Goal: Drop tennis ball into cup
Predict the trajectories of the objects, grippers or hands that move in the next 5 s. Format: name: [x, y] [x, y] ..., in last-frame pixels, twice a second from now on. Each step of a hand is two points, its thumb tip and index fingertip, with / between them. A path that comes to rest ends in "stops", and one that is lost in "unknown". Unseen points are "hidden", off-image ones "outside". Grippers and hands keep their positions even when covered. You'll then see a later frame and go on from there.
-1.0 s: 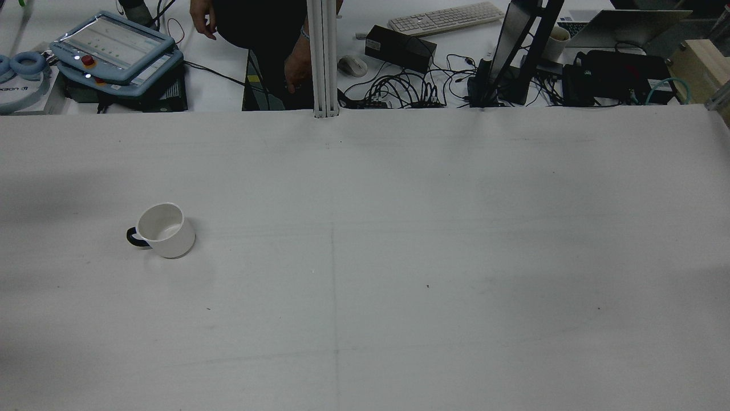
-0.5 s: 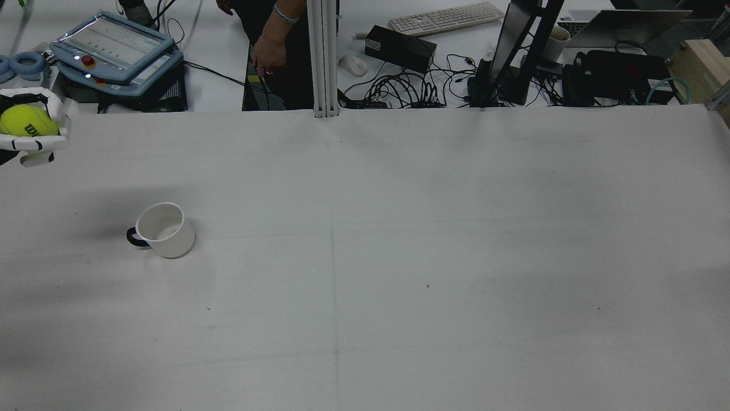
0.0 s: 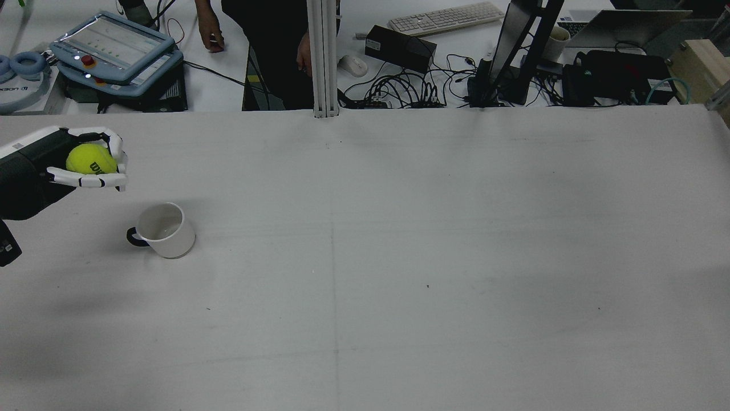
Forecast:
yellow tennis ball: [91, 161] [101, 169] [115, 165] [130, 162] [143, 171] [150, 179] [149, 178] [151, 181] [161, 207] [163, 216] [164, 224]
robot hand: [124, 179]/[117, 156] [139, 184]/[124, 163] [153, 180]/[138, 158] [165, 177]/[151, 156] [178, 187]/[165, 165] [184, 194]/[173, 174] [182, 195]/[173, 174] [179, 194]/[175, 172] [176, 196]/[182, 138] outside outside

